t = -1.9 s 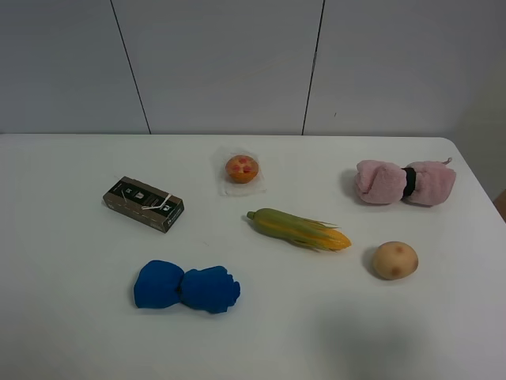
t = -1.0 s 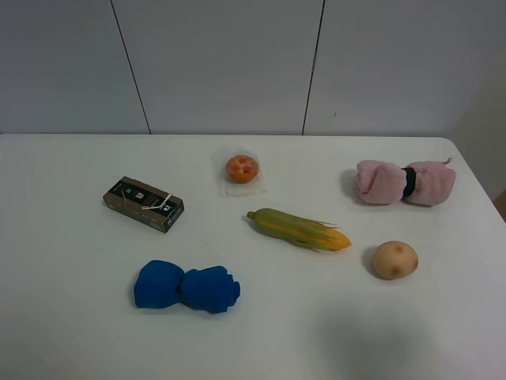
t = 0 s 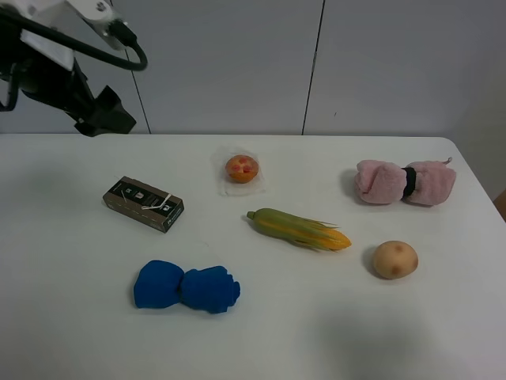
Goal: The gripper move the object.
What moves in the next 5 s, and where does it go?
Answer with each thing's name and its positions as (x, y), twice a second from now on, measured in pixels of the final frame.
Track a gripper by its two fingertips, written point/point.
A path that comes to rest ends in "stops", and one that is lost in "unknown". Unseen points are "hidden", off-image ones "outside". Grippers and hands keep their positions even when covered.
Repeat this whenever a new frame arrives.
yellow corn cob with green husk: (299, 230) (299, 230) (299, 230) (299, 230) (299, 230) (299, 230) (299, 230) (299, 230) (299, 229) (298, 206) (238, 144)
black robot gripper: (130, 129)/(131, 123) (205, 195)/(205, 190) (255, 210)/(257, 204) (280, 227)/(284, 217) (294, 238)/(300, 221) (296, 246)/(304, 216) (293, 254)/(304, 215) (292, 256)/(303, 218) (293, 250)/(301, 218) (300, 223)/(294, 198) (256, 155)/(229, 138)

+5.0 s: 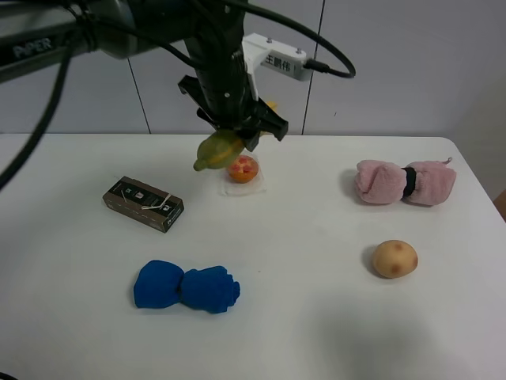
yellow corn cob with green husk: (232, 139) (127, 112) (112, 169) (96, 226) (82, 263) (78, 269) stops
black robot gripper: (252, 150)/(224, 133) (153, 116)/(121, 102) (134, 171)/(105, 160) (116, 227)/(89, 218) (102, 262)/(76, 256) (110, 263)/(56, 257) (113, 260)/(53, 255) (116, 242)/(58, 237) (83, 207)/(32, 202) outside outside

